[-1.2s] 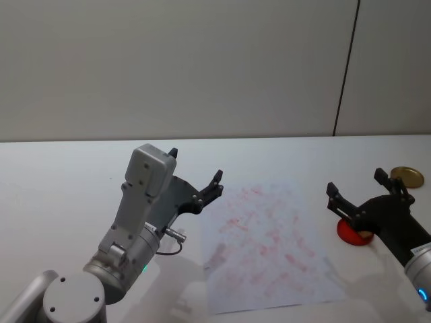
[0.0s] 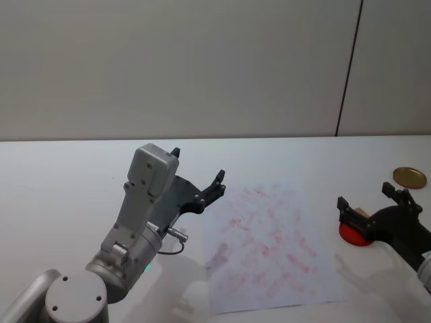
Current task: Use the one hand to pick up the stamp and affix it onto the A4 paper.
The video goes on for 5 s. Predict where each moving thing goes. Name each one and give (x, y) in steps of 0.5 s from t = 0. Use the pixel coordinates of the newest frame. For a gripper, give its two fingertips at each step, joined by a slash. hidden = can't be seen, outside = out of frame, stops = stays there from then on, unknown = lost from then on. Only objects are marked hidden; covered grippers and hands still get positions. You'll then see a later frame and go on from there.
wooden stamp: (363, 223) (363, 223) (363, 223) (363, 223) (362, 222) (349, 215) (318, 210) (294, 221) (275, 231) (273, 234) (271, 236)
robot's right gripper: (334, 210)/(374, 195) (344, 224)/(383, 210) (345, 230)/(382, 217) (342, 232)/(369, 222) (348, 230)/(359, 225) (343, 221)/(351, 217) (305, 217)/(312, 213) (275, 231)/(282, 226) (267, 240)/(274, 235) (265, 244)/(272, 239) (265, 246)/(271, 241)

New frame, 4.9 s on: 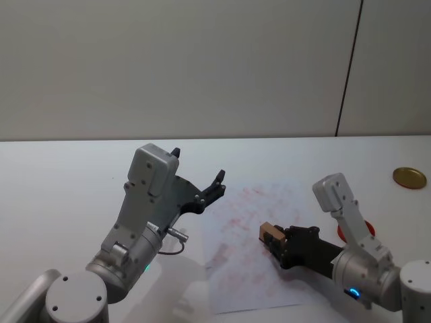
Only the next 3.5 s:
wooden stamp: (271, 236) (272, 230) (284, 208) (305, 199) (328, 205) (351, 212) (356, 217) (356, 219)
robot's right gripper: (265, 246)/(271, 241) (265, 246)/(272, 241) (272, 214)/(279, 209) (304, 201)/(311, 196) (329, 212)/(337, 208) (342, 220)/(349, 216) (346, 225)/(354, 221) (342, 229)/(355, 223)

